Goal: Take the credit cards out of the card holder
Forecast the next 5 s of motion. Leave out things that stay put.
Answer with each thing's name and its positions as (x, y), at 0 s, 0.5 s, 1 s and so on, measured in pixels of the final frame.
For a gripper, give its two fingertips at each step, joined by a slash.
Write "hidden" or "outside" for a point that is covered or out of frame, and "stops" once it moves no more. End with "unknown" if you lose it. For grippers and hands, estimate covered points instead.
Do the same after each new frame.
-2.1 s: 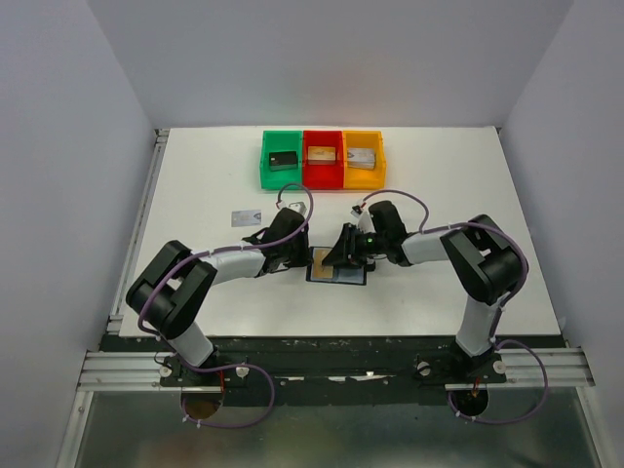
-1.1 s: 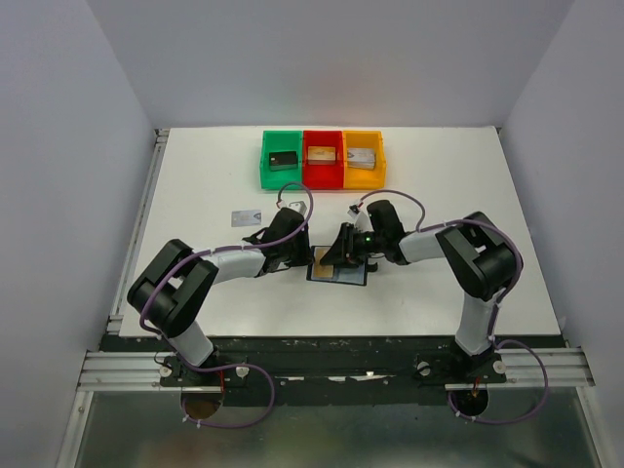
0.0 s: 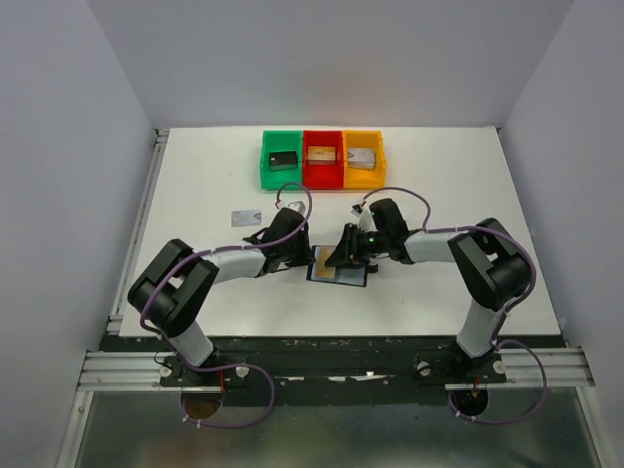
gold credit card: (327, 263) (328, 263) (329, 259) (331, 260) (331, 260) (334, 260) (336, 260) (340, 260) (344, 260) (351, 261) (358, 261)
robot's right gripper: (327, 264)/(332, 266) (329, 263)/(335, 266) (326, 258)/(331, 261) (324, 260)/(330, 263) (323, 259)/(329, 263) (325, 259)/(331, 263) (328, 258)/(334, 262) (332, 258)/(338, 261) (338, 260)/(342, 262) (343, 260)/(345, 261) (352, 262)/(352, 262)

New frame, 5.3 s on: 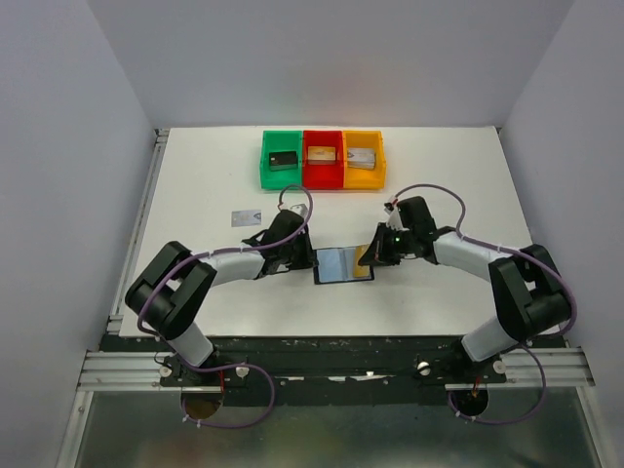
gold credit card: (363, 261) (354, 269) (347, 275) (342, 278) (343, 277) (315, 237) (288, 214) (284, 217) stops
robot's left gripper: (316, 263)/(319, 263) (313, 230)/(330, 231) (324, 241)/(323, 251) (331, 260)/(328, 269) (332, 269)/(332, 269) (305, 232)/(305, 232) (279, 212)/(279, 212) (275, 216)/(275, 216) (277, 216)/(277, 216) (273, 218)/(278, 212) (267, 222)/(276, 212)
robot's right gripper: (361, 262)/(361, 262) (358, 249)/(358, 249) (347, 279)/(347, 279) (339, 281)/(339, 281) (339, 283)/(340, 279) (357, 247)/(374, 237) (359, 253)/(375, 248) (354, 257)/(368, 251) (349, 260)/(363, 255) stops

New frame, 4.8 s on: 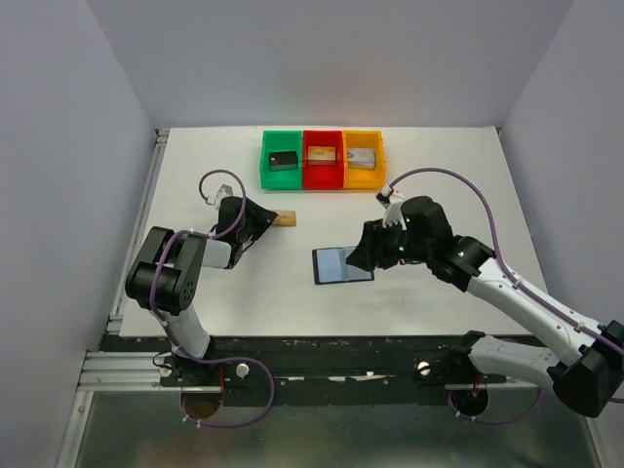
black card holder: (343, 265) (343, 265) (343, 265) (343, 265) (343, 265) (343, 265) (342, 264) (340, 266) (336, 265) (331, 265) (328, 264)
robot's left gripper: (268, 222)/(276, 213) (265, 222)/(276, 212) (254, 224)/(270, 212) (307, 231)/(325, 229) (304, 247)/(321, 245) (305, 247)/(322, 245) (298, 246)/(326, 240) (334, 251)/(353, 251) (334, 255)/(352, 255) (330, 258)/(348, 259) (330, 259)/(348, 260)
robot's right gripper: (347, 260)/(362, 254) (347, 262)/(362, 257) (355, 258)/(373, 253) (370, 258)/(395, 256) (374, 260)/(392, 259) (377, 258)/(385, 258) (377, 258)/(377, 258) (374, 264)/(374, 264) (363, 258)/(363, 258) (359, 256)/(359, 256) (358, 255)/(358, 255)

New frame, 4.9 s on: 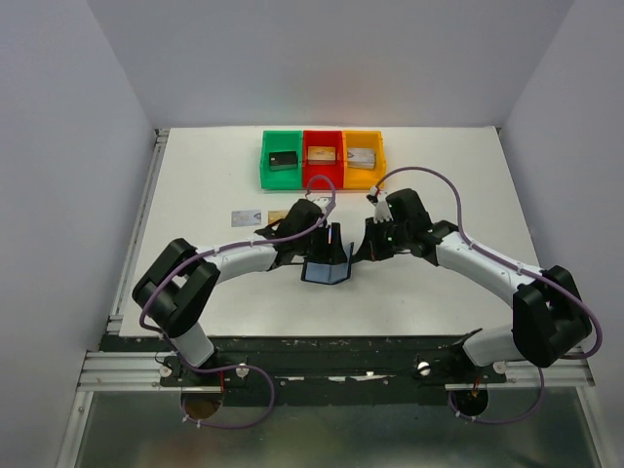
robot's left gripper: (330, 258)/(348, 260) (330, 259)/(348, 261) (323, 257)/(341, 258) (314, 251)/(333, 253) (309, 238)/(328, 238) (332, 252)/(348, 254) (335, 257)/(351, 260) (337, 257)/(354, 261) stops

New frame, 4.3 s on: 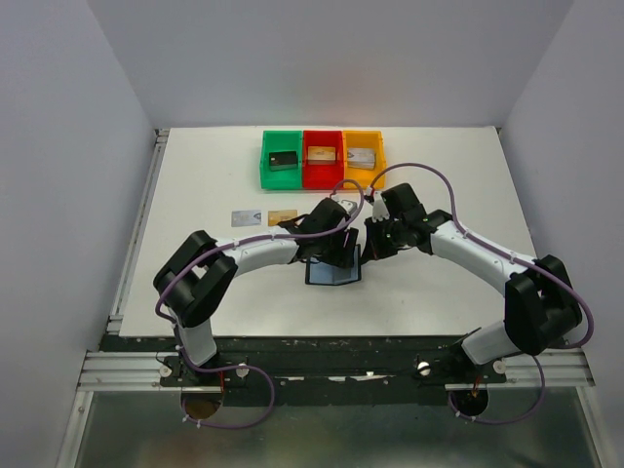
robot's left gripper: (335, 259)/(354, 265) (334, 259)/(355, 265) (329, 256)/(349, 262) (323, 253)/(343, 258) (312, 248)/(333, 252) (286, 249)/(308, 250) (306, 239)/(324, 238) (311, 241)/(328, 240) (318, 250)/(323, 249) (321, 250)/(321, 250) (319, 257)/(319, 257)
robot's right gripper: (364, 257)/(364, 257) (364, 257)/(364, 257) (364, 257)/(364, 257) (363, 257)/(363, 257) (364, 257)/(364, 257) (365, 252)/(365, 252) (368, 253)/(369, 253) (375, 242)/(389, 237) (339, 242)/(344, 241) (333, 255)/(339, 256) (332, 260)/(339, 261)

